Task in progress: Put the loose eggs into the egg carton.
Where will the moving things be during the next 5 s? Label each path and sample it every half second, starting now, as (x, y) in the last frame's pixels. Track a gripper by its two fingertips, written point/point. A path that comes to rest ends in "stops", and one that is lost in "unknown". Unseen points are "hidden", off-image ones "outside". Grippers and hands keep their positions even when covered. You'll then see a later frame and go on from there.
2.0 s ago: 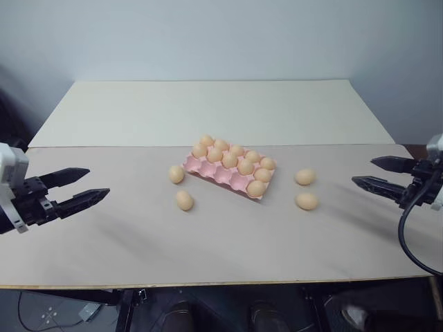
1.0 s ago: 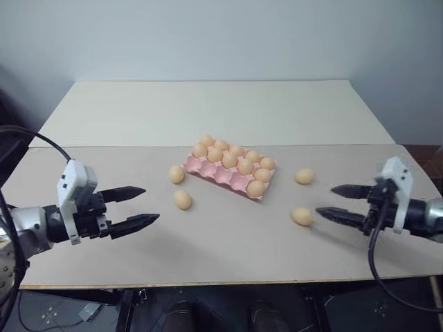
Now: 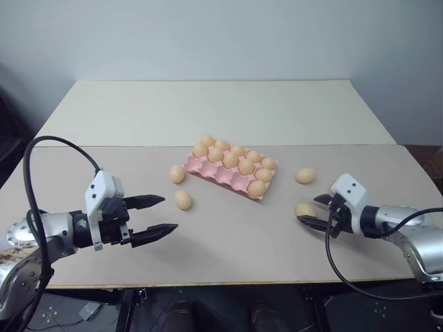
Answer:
brown egg: (305, 212) (311, 212) (309, 207) (283, 195) (257, 182) (241, 174) (242, 179) stops
left gripper: (165, 199)/(179, 225) (165, 198)/(179, 224) (165, 197)/(179, 223) (164, 194)/(179, 219) (163, 191)/(179, 215) (161, 189)/(179, 212) (162, 187)/(179, 211) (164, 182)/(180, 205) (168, 180)/(181, 203) (170, 183)/(184, 207) (172, 185)/(186, 210)
right gripper: (313, 199)/(297, 217) (310, 202)/(292, 221) (313, 203)/(298, 214) (288, 190)/(273, 202) (263, 178)/(248, 190) (254, 170)/(239, 184) (288, 173)/(273, 193) (353, 176)/(333, 197) (385, 172)/(360, 190) (355, 164)/(329, 177) (328, 163)/(303, 169)

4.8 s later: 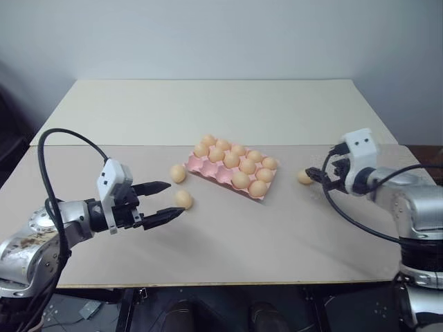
brown egg: (307, 176) (305, 175) (305, 175) (306, 175) (307, 176) (310, 178) (313, 171) (275, 158) (230, 157) (217, 163) (217, 168)
left gripper: (172, 185)/(186, 209) (173, 187)/(187, 211) (172, 188)/(187, 212) (171, 188)/(186, 211) (170, 187)/(186, 211) (170, 188)/(186, 211) (168, 186)/(185, 210) (160, 185)/(179, 205) (155, 183)/(177, 201) (157, 184)/(179, 202) (158, 186)/(180, 204)
right gripper: (332, 163)/(305, 171) (322, 162)/(299, 167) (318, 163)/(296, 167) (317, 166)/(293, 171) (315, 167)/(292, 172) (317, 170)/(298, 173) (318, 162)/(300, 164) (279, 152)/(262, 156) (236, 153)/(219, 160) (224, 159)/(207, 166) (224, 158)/(204, 166)

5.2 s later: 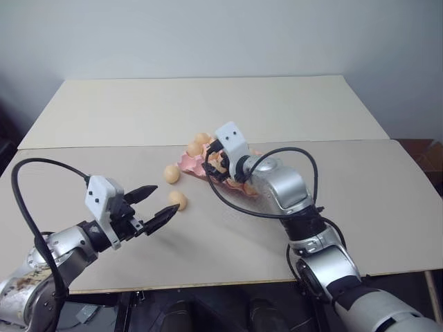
brown egg: (234, 179) (236, 179) (238, 180) (240, 180) (243, 181) stops
brown egg: (217, 169) (218, 172) (221, 172) (223, 172) (226, 172) stops
brown egg: (178, 201) (180, 200) (182, 200) (184, 200) (188, 199) (190, 202) (192, 199) hidden hidden (192, 151) (206, 151)
brown egg: (172, 174) (174, 174) (176, 174) (179, 174) (182, 173) (183, 172) hidden hidden (186, 172) hidden hidden
left gripper: (158, 186)/(180, 204) (158, 184)/(181, 199) (159, 182)/(184, 193) (160, 180)/(187, 187) (173, 184)/(201, 186) (176, 193)/(204, 194) (179, 195)/(206, 196) (181, 196)/(203, 197) (181, 196)/(198, 197) (183, 151)/(202, 149) (199, 152)/(217, 151)
right gripper: (225, 156)/(202, 165) (264, 149)/(245, 164) (311, 147)/(295, 170) (358, 146)/(346, 176) (347, 146)/(336, 176) (345, 145)/(334, 174) (343, 145)/(332, 175) (341, 145)/(329, 175) (338, 145)/(327, 175) (334, 145)/(323, 176) (334, 143)/(323, 176)

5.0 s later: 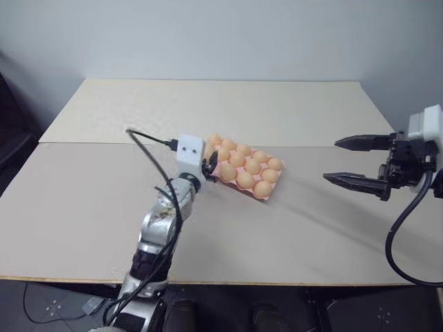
brown egg: (206, 151) (214, 158) (214, 164) (214, 167) stops
left gripper: (199, 152)/(217, 151) (206, 158)/(223, 158) (205, 159)/(226, 158) (180, 162)/(206, 165) (142, 168)/(169, 176) (132, 169)/(158, 178) (146, 167)/(171, 174) (161, 164)/(184, 169) (170, 166)/(193, 170) (176, 168)/(198, 172) (175, 164)/(197, 166)
right gripper: (334, 143)/(323, 176) (336, 143)/(324, 176) (334, 145)/(323, 177) (332, 146)/(322, 178) (331, 145)/(320, 178) (329, 144)/(318, 177) (328, 144)/(316, 177) (326, 144)/(315, 176) (325, 146)/(315, 178) (324, 149)/(314, 181) (324, 149)/(314, 181)

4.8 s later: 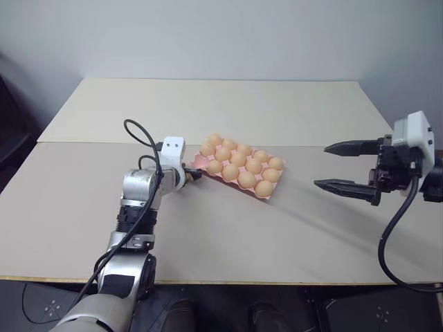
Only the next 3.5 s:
brown egg: (186, 174) (177, 158) (169, 141) (180, 150) (195, 154) (201, 155) (201, 158) (201, 162)
left gripper: (179, 169)/(201, 173) (170, 155)/(191, 156) (161, 140)/(182, 139) (173, 145)/(194, 148) (188, 151)/(207, 154) (194, 152)/(212, 155) (194, 146)/(215, 150) (196, 134)/(218, 142)

